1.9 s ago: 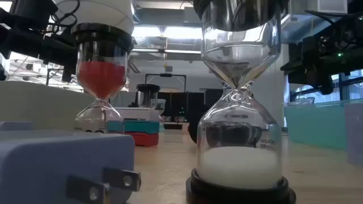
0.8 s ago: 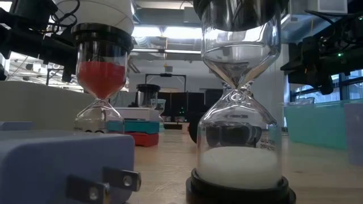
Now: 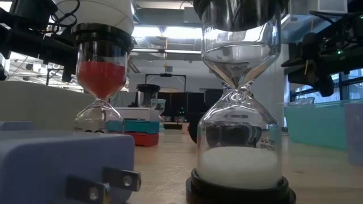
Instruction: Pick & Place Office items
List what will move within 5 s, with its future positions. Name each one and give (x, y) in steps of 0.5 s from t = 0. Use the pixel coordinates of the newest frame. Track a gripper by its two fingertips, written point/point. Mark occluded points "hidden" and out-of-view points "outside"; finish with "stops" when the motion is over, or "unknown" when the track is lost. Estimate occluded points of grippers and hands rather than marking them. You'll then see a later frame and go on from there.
robot's right gripper: (282, 62)/(289, 77) (282, 39)/(284, 57) (277, 36)/(280, 53) (257, 26)/(261, 40) (227, 34)/(233, 45) (200, 38)/(202, 48) (192, 58)/(197, 67) (198, 55)/(210, 67) (204, 66)/(221, 77) (202, 84)/(224, 96) (198, 93)/(223, 104)

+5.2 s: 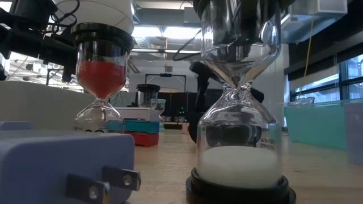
red case: hidden hidden hidden hidden hidden hidden (243, 71) (303, 64) (341, 70) hidden hidden
robot's right gripper: (196, 106)/(224, 117) (191, 105)/(218, 117) (191, 127)/(219, 134) (192, 127)/(217, 130) (197, 126)/(212, 128) (195, 96)/(209, 100) (241, 58)/(253, 67) (309, 52)/(325, 57) (350, 73)/outside outside outside

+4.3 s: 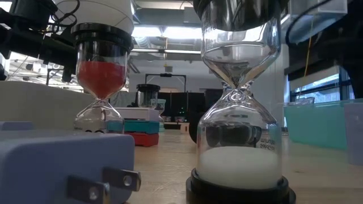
lavender box: (355, 134) (355, 134) (355, 134) (355, 134) (355, 134) (355, 134) (355, 134) (355, 134) (355, 132) (354, 118) (350, 73)
robot's right gripper: outside outside (360, 124)/outside (348, 80)/outside (316, 38)/outside (294, 39)/(329, 57) (325, 76)/(355, 87) (358, 141)/outside outside (356, 95)/(362, 98) (327, 14)/(337, 19)

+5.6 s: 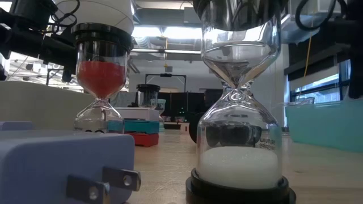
robot's left gripper: (109, 72)/(113, 67) (109, 72)/(113, 67) (109, 72)/(113, 67) (109, 72)/(113, 67) (109, 72)/(113, 67) (109, 72)/(113, 67) (109, 72)/(113, 67) (109, 72)/(113, 67) (109, 72)/(113, 67) (112, 61)/(115, 54) (113, 38)/(112, 27)
robot's right gripper: (355, 93)/outside (335, 118)/(351, 118) (324, 114)/(356, 115) outside/(312, 28) outside outside outside outside/(334, 8) stops

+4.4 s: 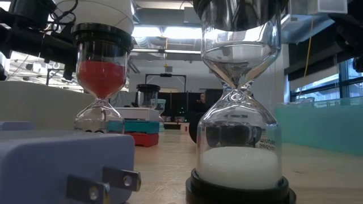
robot's left gripper: (110, 68)/(114, 63) (113, 36)/(112, 24) (117, 42)/(118, 31) (142, 41)/(147, 31) (167, 55)/(176, 46) (165, 64)/(178, 59) (142, 72)/(171, 64) (130, 86)/(168, 82) (126, 104)/(166, 102) (130, 103)/(163, 102) (136, 103)/(156, 102)

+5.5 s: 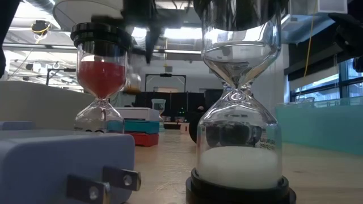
black-capped hourglass with orange sand: (134, 71) hidden (49, 86) (48, 97) (52, 107) (56, 109) stops
robot's left gripper: (128, 61)/(145, 62) (86, 49)/(104, 51) (46, 70)/(67, 72) (42, 87)/(64, 88) (48, 95)/(68, 95) (47, 96)/(73, 96) (59, 79)/(89, 78) (82, 72)/(116, 63) (121, 78)/(152, 65) (143, 90)/(173, 83) (142, 90)/(169, 89)

